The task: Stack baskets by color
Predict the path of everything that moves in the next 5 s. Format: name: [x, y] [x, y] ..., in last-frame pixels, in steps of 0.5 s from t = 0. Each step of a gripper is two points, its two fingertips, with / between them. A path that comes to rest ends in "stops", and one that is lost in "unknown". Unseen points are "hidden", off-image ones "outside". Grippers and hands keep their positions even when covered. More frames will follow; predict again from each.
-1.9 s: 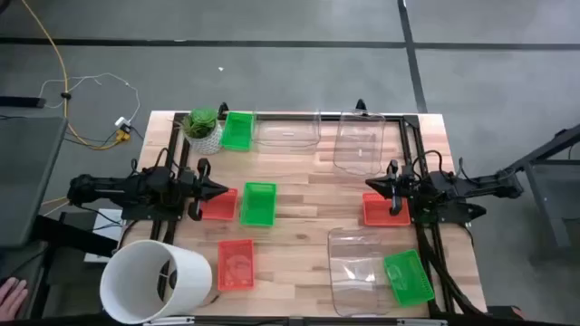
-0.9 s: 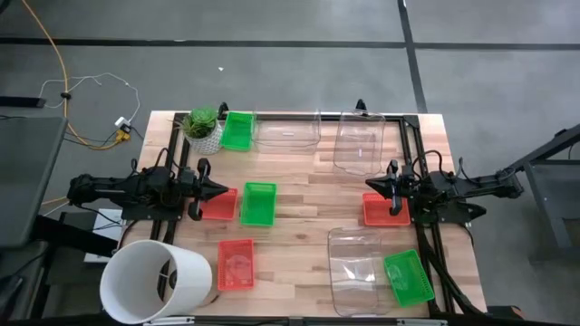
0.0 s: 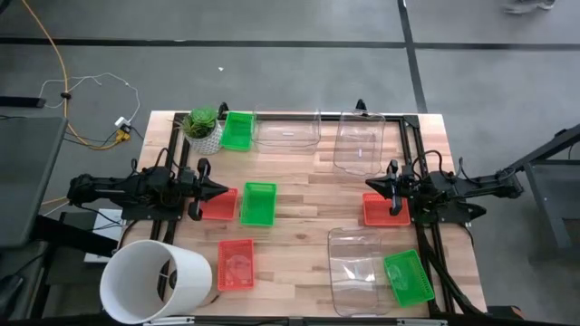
robot's left gripper: [228, 190]/[228, 190] [228, 190]/[228, 190] [228, 190]/[228, 190] [228, 190]/[228, 190] [228, 190]/[228, 190] [228, 187]/[228, 187] [232, 167]/[233, 175] [250, 189]/[247, 203] [246, 232]/[240, 245] [240, 234]/[237, 248] [239, 234]/[236, 246]

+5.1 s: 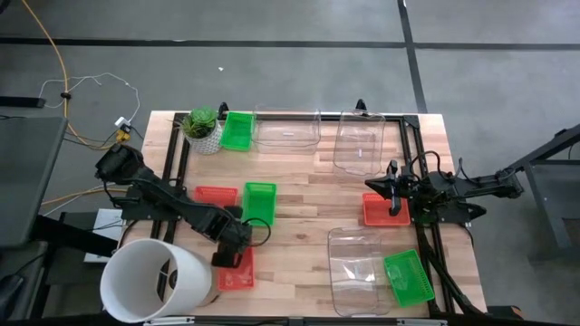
red plastic basket: [236, 264] [234, 260] [237, 232] [237, 198] [220, 194] [213, 192] [214, 193] [214, 195] [212, 199] [209, 204] [210, 205]
robot's left gripper: [237, 238]/[235, 246] [236, 239]/[236, 240] [239, 213]/[239, 213] [222, 174]/[222, 174] [200, 175]/[200, 175] [200, 175]/[200, 175] [219, 167]/[219, 167] [227, 172]/[227, 172] [229, 198]/[229, 198] stops

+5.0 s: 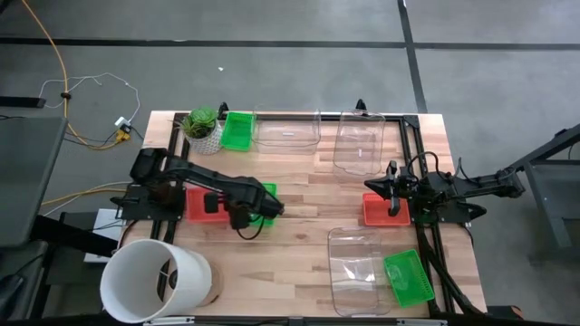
robot's left gripper: [231, 201]/[231, 201] [238, 203]/[232, 204] [255, 184]/[244, 190] [271, 159]/[269, 170] [254, 159]/[251, 168] [241, 154]/[240, 163] [245, 158]/[244, 167] stops
robot's right gripper: [364, 183]/[364, 183] [364, 183]/[364, 183] [364, 183]/[364, 183] [364, 183]/[364, 183] [364, 183]/[364, 183] [364, 183]/[364, 183] [366, 177]/[366, 177] [368, 173]/[368, 171] [370, 210]/[374, 202] [392, 230]/[396, 220] [393, 234]/[395, 222]

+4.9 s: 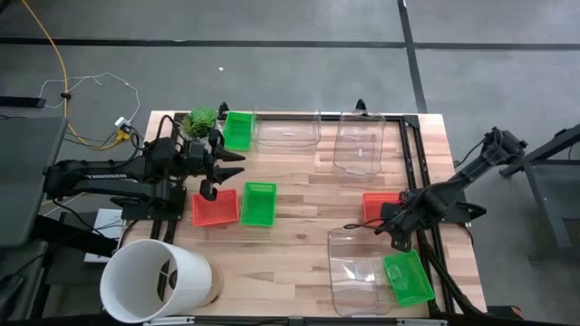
red plastic basket: [386, 209] [386, 209] [388, 207] [378, 203] [348, 196] [319, 189] [307, 198] [304, 205] [304, 208] [288, 196] [264, 190]
robot's left gripper: [245, 158]/[244, 167] [245, 159]/[244, 167] [245, 158]/[244, 167] [245, 159]/[244, 168] [246, 159]/[245, 168] [252, 168]/[251, 177] [280, 178]/[277, 192] [293, 199]/[285, 214] [290, 207]/[286, 214] [281, 209]/[281, 209] [246, 208]/[246, 208]
robot's right gripper: [392, 234]/[394, 222] [392, 229]/[394, 217] [392, 223]/[393, 222] [393, 218]/[393, 218] [364, 198]/[364, 198] [325, 201]/[325, 201] [320, 212]/[320, 212] [320, 218]/[320, 218] [319, 218]/[319, 218] [322, 212]/[321, 204] [339, 204]/[341, 188]

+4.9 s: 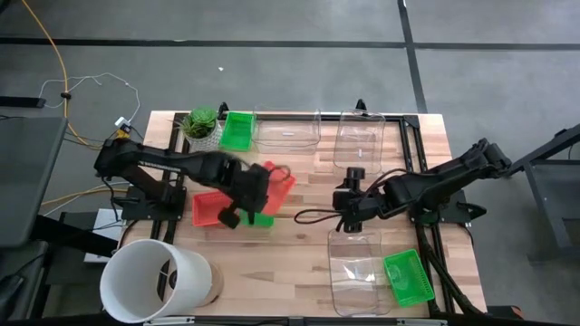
red plastic basket: [216, 207] [216, 207] [222, 209] [228, 210] [232, 211] [235, 211] stops
red plastic basket: [216, 208] [216, 208] [222, 210] [228, 211] [232, 212] [235, 212] stops
red plastic basket: [271, 187] [237, 198] [237, 205] [237, 212] [239, 211] [246, 199] [238, 198] [236, 204] [237, 210] [236, 212] [235, 215]
green plastic basket: [258, 204] [258, 204] [264, 204] [269, 204] [274, 204] stops
robot's left gripper: [256, 206]/[256, 206] [221, 217]/[221, 217] [204, 220]/[204, 220] [214, 230]/[214, 230] [225, 224]/[225, 224] [224, 212]/[224, 212] [217, 206]/[217, 206] [218, 215]/[218, 215] [214, 217]/[214, 217] [213, 220]/[212, 220] [221, 219]/[213, 221]
robot's right gripper: [336, 205]/[337, 189] [341, 207]/[343, 191] [339, 208]/[340, 192] [338, 208]/[340, 192] [336, 208]/[338, 192] [333, 205]/[336, 189] [331, 199]/[336, 184] stops

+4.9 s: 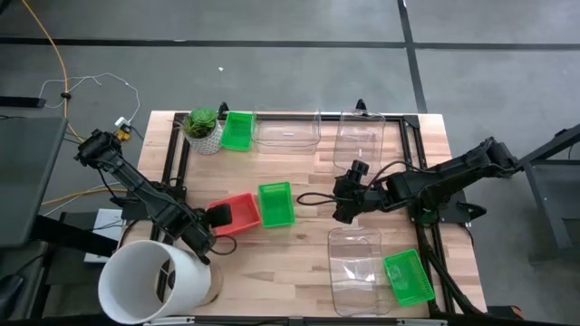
robot's left gripper: [219, 219]/[213, 220] [222, 216]/[212, 222] [222, 201]/[213, 209] [253, 173]/[250, 186] [270, 163]/[269, 176] [254, 162]/[256, 176] [253, 159]/[255, 173] [247, 144]/[248, 156] [240, 141]/[240, 152] [240, 138]/[239, 149] [237, 141]/[236, 144]
robot's right gripper: [330, 195]/[335, 180] [330, 195]/[334, 180] [330, 195]/[334, 179] [337, 191]/[341, 176] [352, 194]/[356, 180] [343, 190]/[346, 173] stops

